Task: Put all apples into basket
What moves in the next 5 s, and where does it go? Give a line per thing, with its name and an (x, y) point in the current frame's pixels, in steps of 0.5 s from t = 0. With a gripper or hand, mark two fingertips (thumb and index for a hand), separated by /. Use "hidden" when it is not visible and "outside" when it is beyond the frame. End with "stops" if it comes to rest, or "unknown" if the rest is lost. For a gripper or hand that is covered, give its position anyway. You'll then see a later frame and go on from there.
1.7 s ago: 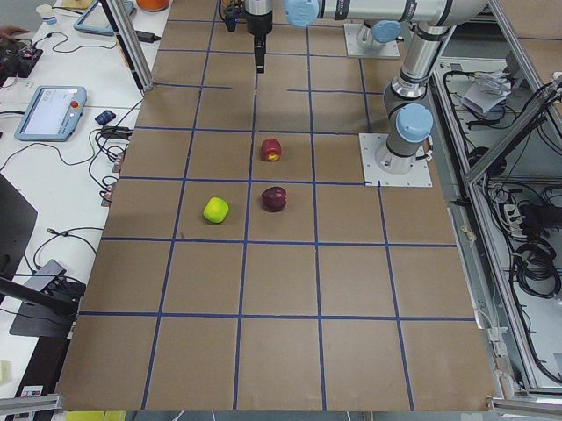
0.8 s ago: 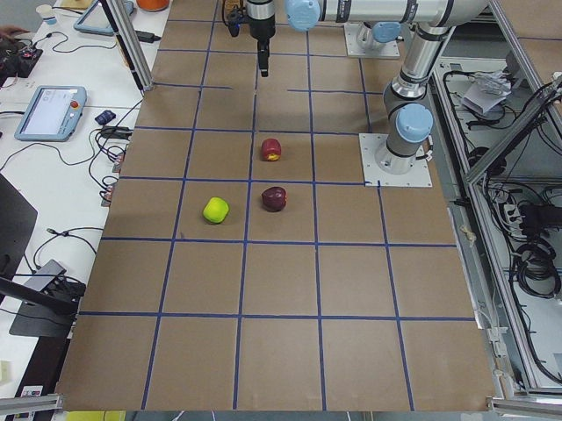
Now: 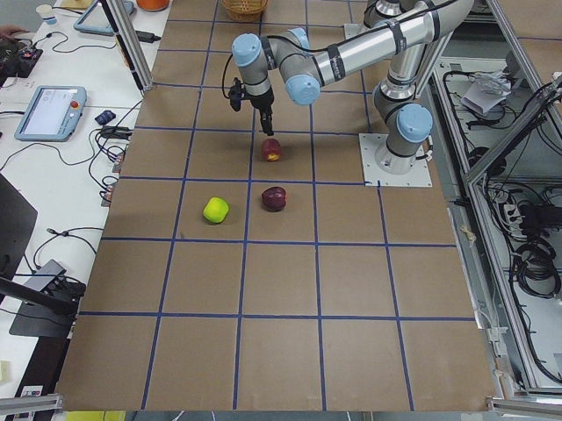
red-yellow apple: (270, 150) (270, 150) (270, 148) (269, 142) (268, 137) (265, 99) (264, 85) (264, 84) hidden hidden hidden
person's hand: (16, 36)/(26, 31) (16, 37)/(27, 31) (18, 37)/(29, 32) (23, 36)/(33, 33) (27, 36)/(38, 34) (28, 39)/(36, 39) (22, 38)/(32, 37) (14, 36)/(25, 32) stops
robot's left gripper: (271, 135)/(270, 115) (271, 148)/(269, 129) (275, 155)/(273, 137) (273, 155)/(271, 139) (271, 142)/(269, 129) (268, 98)/(265, 86) (268, 86)/(264, 75) (261, 84)/(257, 67) (253, 109)/(253, 92) (258, 164)/(260, 144) (267, 201)/(269, 178)
robot's right gripper: outside outside outside outside outside outside outside outside outside (255, 30)/(257, 19) (255, 70)/(256, 57)

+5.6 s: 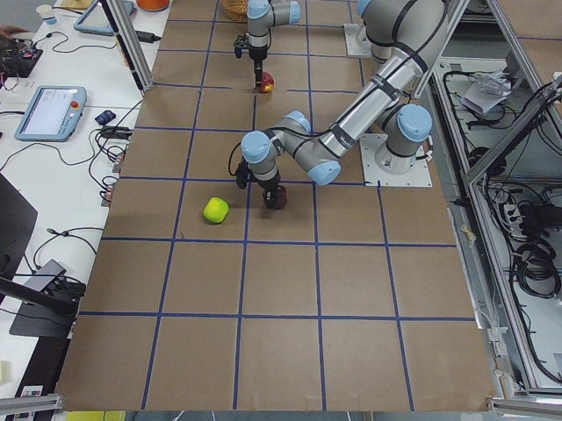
dark red apple: (274, 198) (270, 190) (266, 181) (263, 151) (260, 107) (258, 84) (255, 85) (254, 85) hidden hidden (254, 85)
robot's left gripper: (274, 205)/(276, 183) (275, 206)/(277, 186) (270, 199)/(272, 180) (257, 158)/(258, 139) (259, 105)/(259, 89) (260, 91)/(260, 77) (252, 91)/(251, 74) (234, 114)/(234, 95) (222, 167)/(225, 146) (217, 199)/(225, 177) (214, 211)/(224, 190)
robot's right gripper: (259, 87)/(259, 75) (263, 91)/(262, 78) (266, 91)/(264, 81) (253, 60)/(253, 52) (245, 10)/(245, 3) outside outside outside outside (245, 29)/(245, 20) (247, 66)/(251, 55)

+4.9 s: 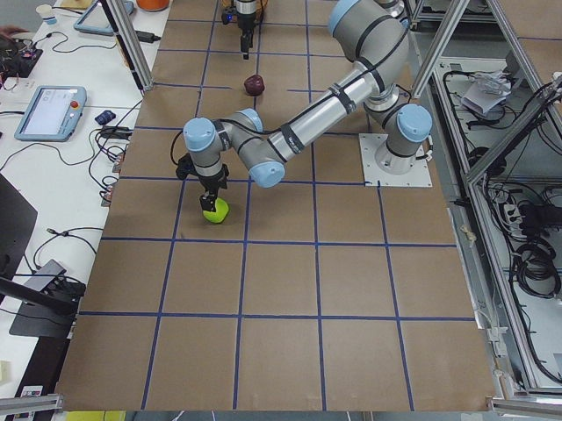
dark red apple: (254, 85) (254, 85) (251, 80) (248, 74) (244, 67) (238, 24) hidden hidden hidden hidden hidden
green apple: (215, 210) (215, 210) (216, 209) (216, 209) (217, 209) (217, 192) (226, 154) (235, 114) (245, 75) (248, 78) (252, 82)
robot's left gripper: (214, 210)/(224, 189) (213, 215)/(223, 194) (215, 220)/(224, 199) (212, 219)/(221, 197) (211, 219)/(220, 198) (212, 204)/(220, 185) (215, 142)/(220, 124) (230, 93)/(230, 77) (245, 83)/(243, 68) (252, 89)/(248, 73) (242, 82)/(238, 65)
robot's right gripper: (247, 61)/(251, 50) (251, 84)/(255, 73) (256, 91)/(257, 80) (257, 93)/(258, 82) (247, 76)/(249, 66) (240, 33)/(240, 24) (244, 2)/outside outside outside outside (254, 9)/outside

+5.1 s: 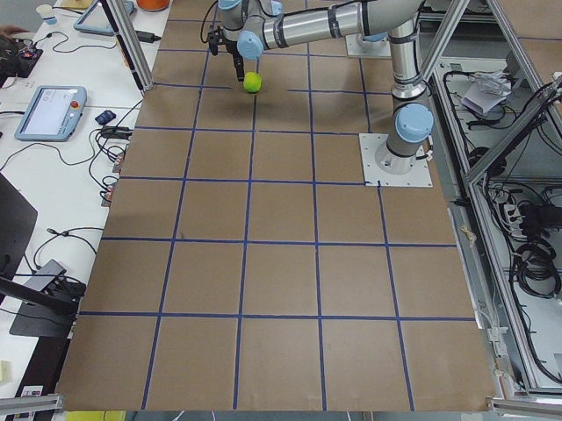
green apple: (252, 82) (252, 82) (252, 82) (252, 82) (252, 81) (252, 81) (251, 76) (249, 70) (245, 53) hidden hidden
robot's left gripper: (241, 81)/(238, 64) (249, 77)/(249, 58) (265, 66)/(267, 48) (262, 60)/(263, 43) (260, 61)/(261, 43) (262, 63)/(263, 46) (264, 66)/(265, 50) stops
robot's right gripper: (254, 12)/(254, 2) (254, 44)/(257, 33) (254, 73)/(259, 62) (251, 85)/(256, 75) (250, 86)/(255, 74) (252, 89)/(257, 77) (252, 88)/(256, 76) (249, 77)/(253, 66) (245, 58)/(249, 48) (244, 12)/(244, 3) outside

